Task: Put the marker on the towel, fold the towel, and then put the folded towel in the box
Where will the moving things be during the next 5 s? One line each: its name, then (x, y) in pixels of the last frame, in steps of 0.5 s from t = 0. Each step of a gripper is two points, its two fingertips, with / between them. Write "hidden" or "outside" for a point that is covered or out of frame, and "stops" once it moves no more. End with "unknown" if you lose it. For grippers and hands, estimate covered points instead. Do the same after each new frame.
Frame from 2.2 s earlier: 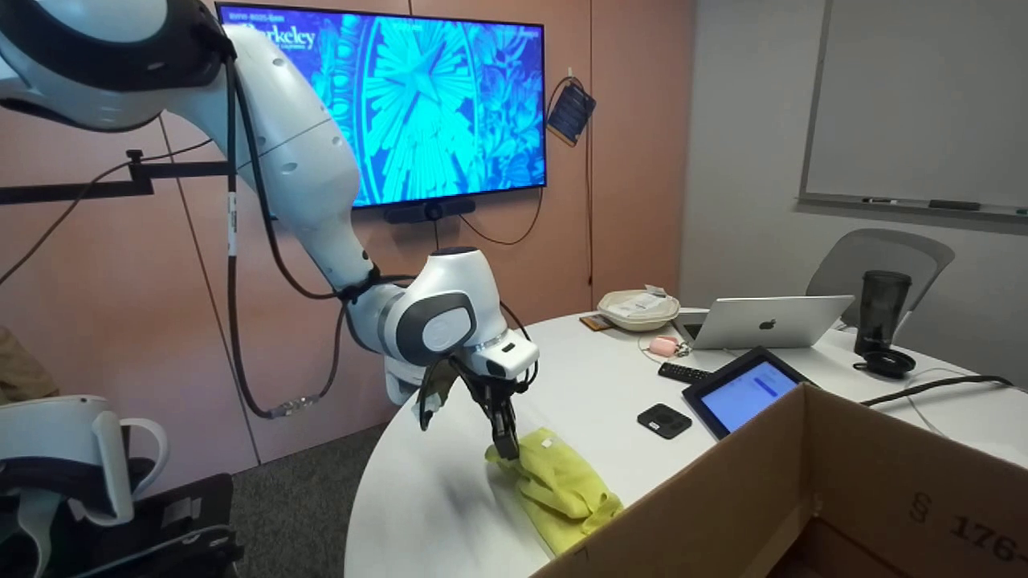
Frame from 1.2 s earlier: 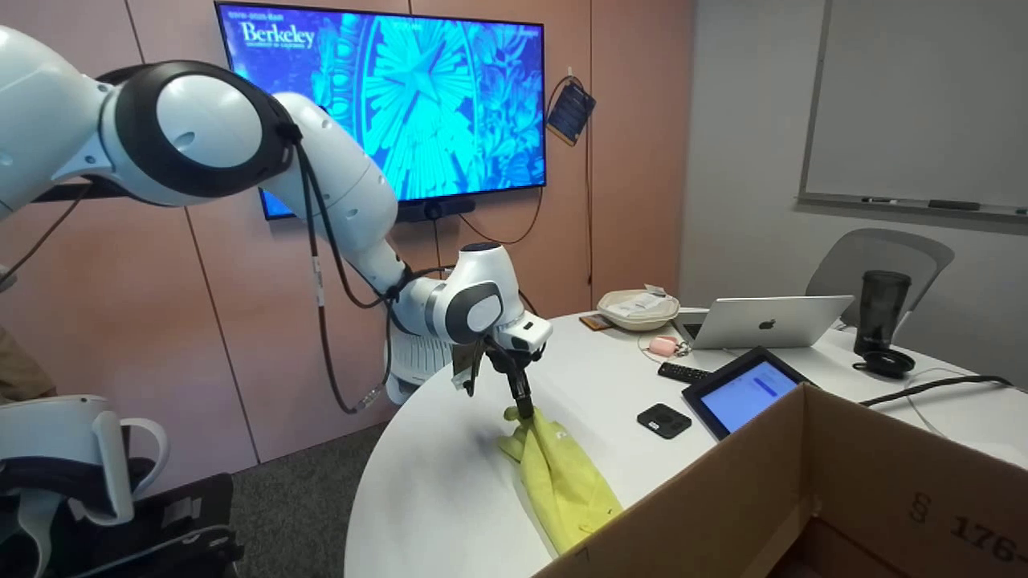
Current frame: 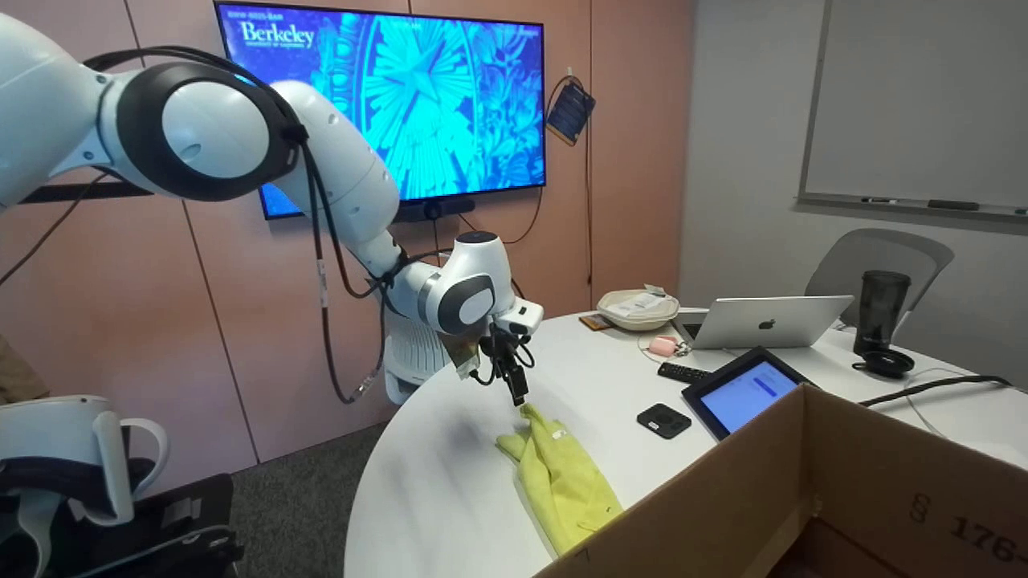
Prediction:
gripper: (520, 403)/(502, 377) (505, 405)/(475, 385) (500, 428)/(460, 417) (515, 429)/(471, 431) (528, 437)/(485, 441) (539, 448)/(497, 450) (526, 450)/(509, 449) (518, 449)/(517, 449) (514, 447)/(514, 447) (529, 431)/(529, 431) (527, 458)/(527, 458)

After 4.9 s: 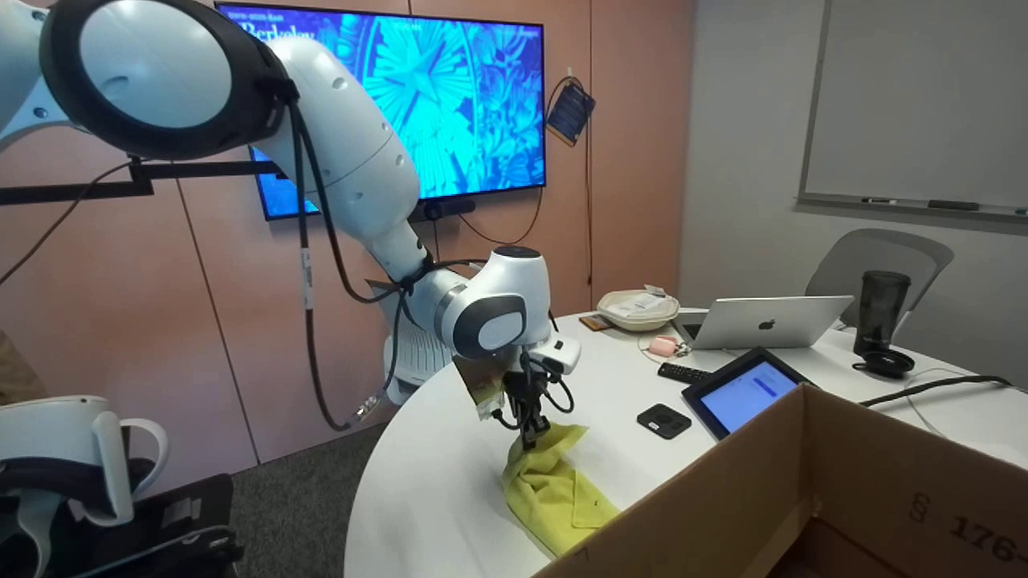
yellow-green towel: (562, 503) (559, 514) (558, 518) stops
gripper: (529, 446)/(529, 445) (529, 501)/(529, 501) (537, 518)/(537, 517) (543, 531)/(541, 506) (571, 556)/(568, 506) (578, 574)/(577, 521) outside/(581, 545) outside/(597, 563) outside/(609, 558) outside/(617, 568) outside

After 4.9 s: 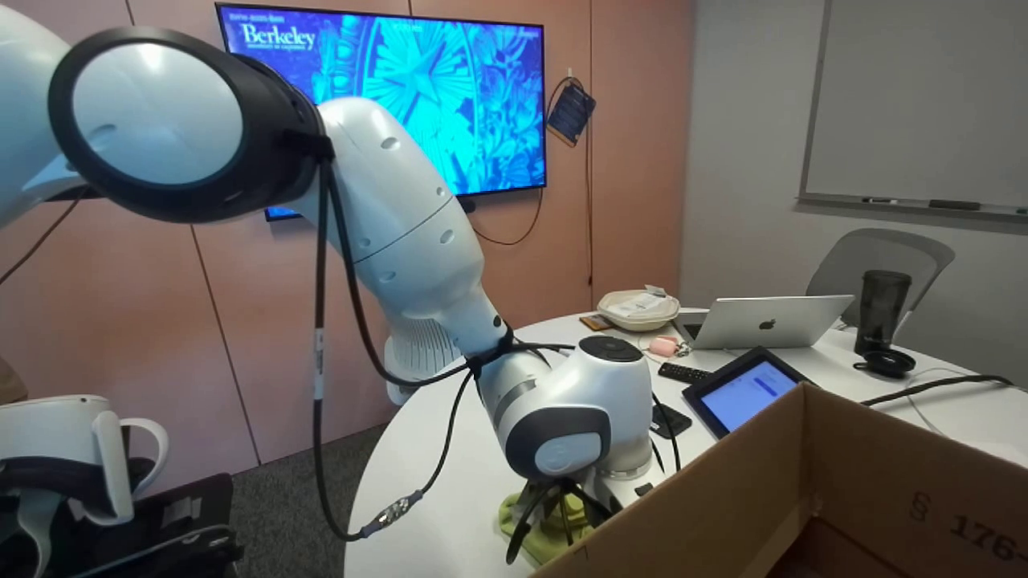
yellow-green towel: (561, 523) (560, 523) (559, 518) (556, 510) (535, 482) (521, 459) (547, 460) (540, 456) (513, 465) (505, 483) (503, 488)
gripper: outside outside (601, 551)/(601, 546) (587, 509)/(587, 505) (552, 466)/(551, 463) (557, 453)/(557, 450) (595, 456)/(595, 452) (558, 428)/(557, 425) (498, 433)/(497, 431) (485, 464)/(484, 462) (481, 467)/(472, 452)

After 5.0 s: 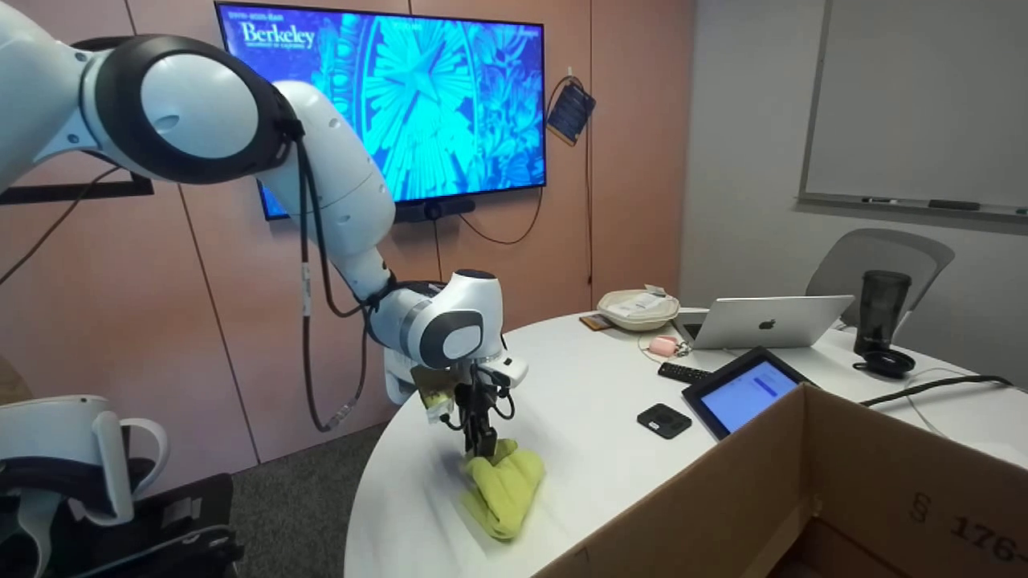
yellow-green towel: (503, 488) (500, 487) (500, 487) (500, 487) (498, 487) (495, 488) (493, 490) (488, 487) (491, 475) (556, 429) (620, 382)
gripper: (481, 467)/(472, 452) (487, 441)/(470, 410) (483, 434)/(478, 398) (465, 454)/(476, 418) (459, 479)/(485, 444) (471, 497)/(503, 464) (466, 511)/(493, 486) (479, 502)/(485, 496) (490, 484)/(492, 481) (528, 423)/(530, 420) (619, 396)/(621, 392)

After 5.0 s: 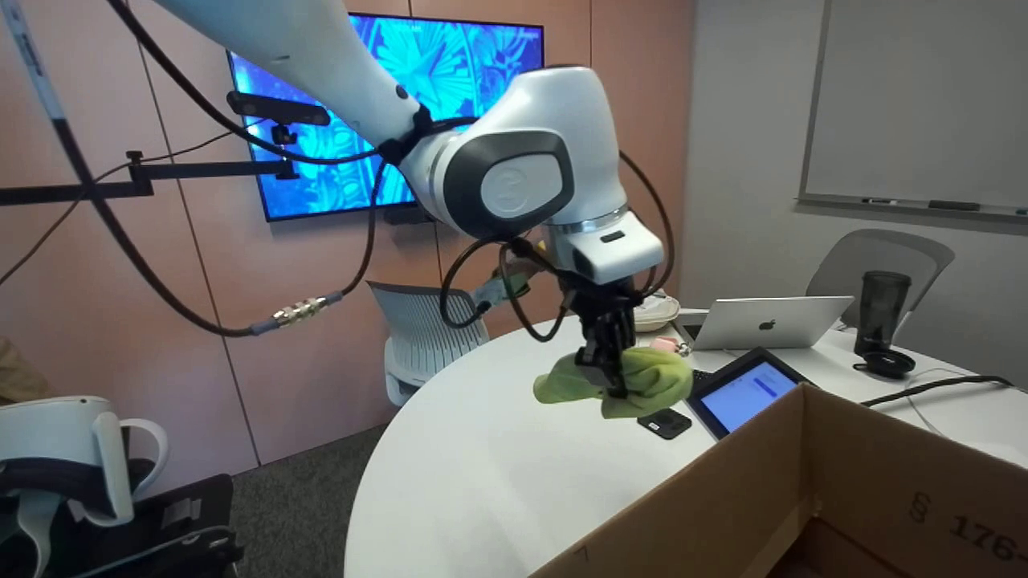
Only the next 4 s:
yellow-green towel: (620, 382) (816, 461) (908, 541) hidden hidden hidden hidden hidden hidden
gripper: (619, 396)/(621, 392) (819, 463)/(821, 457) outside outside outside outside outside outside/(854, 535) (826, 416)/(791, 347)

